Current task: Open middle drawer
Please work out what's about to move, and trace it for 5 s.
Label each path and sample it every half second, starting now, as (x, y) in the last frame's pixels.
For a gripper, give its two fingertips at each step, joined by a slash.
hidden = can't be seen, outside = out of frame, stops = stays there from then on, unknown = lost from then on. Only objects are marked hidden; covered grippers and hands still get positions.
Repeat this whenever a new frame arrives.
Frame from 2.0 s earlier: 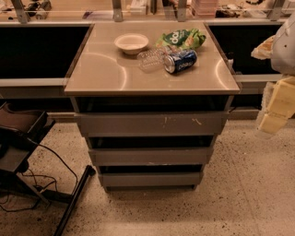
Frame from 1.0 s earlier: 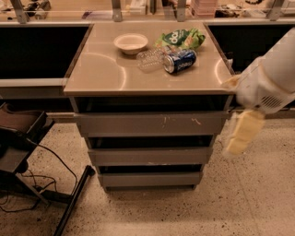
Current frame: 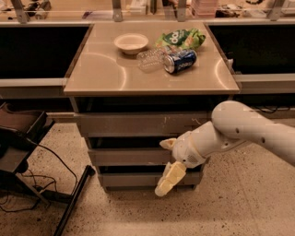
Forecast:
robot gripper: (159, 194)/(160, 143) (152, 194)/(157, 148) (145, 194)/(154, 153) (141, 193)/(153, 156) (139, 190)/(155, 156) (139, 185)/(158, 156) (144, 179)/(163, 155) (146, 172)/(164, 151) (151, 166)/(170, 148) (148, 169)/(166, 150) (144, 171)/(163, 152)

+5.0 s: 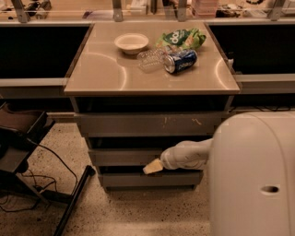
robot gripper: (144, 171)/(163, 152) (143, 167)/(162, 150) (143, 166)/(162, 149) (144, 167)/(164, 149) (144, 168)/(165, 150) (149, 164)/(165, 150) (156, 159)/(167, 147) (156, 159)/(170, 147) (158, 161)/(176, 147) stops

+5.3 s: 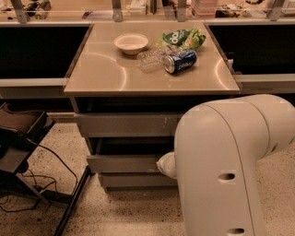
gray drawer: (151, 156) (152, 158) (152, 159) (152, 159) (152, 160) (152, 160) (152, 161) (152, 162) stops
robot gripper: (157, 164)/(175, 150) (157, 167)/(175, 153) (157, 169)/(175, 154) (158, 170)/(175, 156) (158, 171)/(175, 157) (158, 173)/(175, 158) (159, 173)/(174, 159) (159, 174)/(174, 161) (159, 176)/(173, 162) (160, 177)/(174, 163) (160, 178)/(174, 165)

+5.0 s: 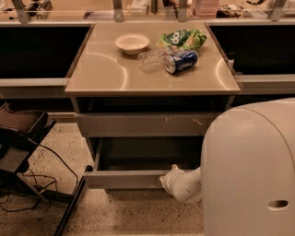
robot gripper: (160, 178)/(174, 165) (161, 180)/(174, 167) (161, 182)/(174, 169) (163, 185)/(174, 173) (165, 188)/(174, 181) (168, 194)/(175, 189) (168, 197)/(175, 191) (168, 197)/(175, 191) (162, 203)/(183, 187) (160, 207)/(199, 182) (168, 204)/(209, 183)

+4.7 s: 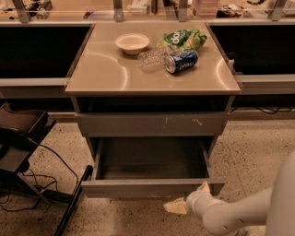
robot gripper: (164, 206)/(206, 182) (170, 203)/(210, 183) (173, 202)/(213, 182) (171, 199)/(208, 170) (167, 196)/(200, 162) (161, 192)/(191, 156) (155, 188)/(182, 149) (156, 187)/(183, 148) (153, 190)/(177, 152) (150, 193)/(173, 155) (148, 195)/(171, 157)

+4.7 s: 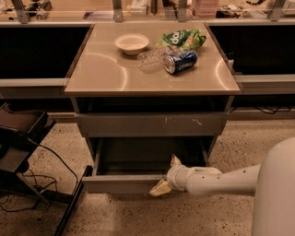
robot gripper: (150, 193)/(173, 155) (148, 196)/(170, 158) (147, 194)/(169, 160) (149, 189)/(168, 161) (150, 187)/(165, 161) (149, 188)/(165, 162) (150, 190)/(166, 165) (151, 193)/(166, 167) stops

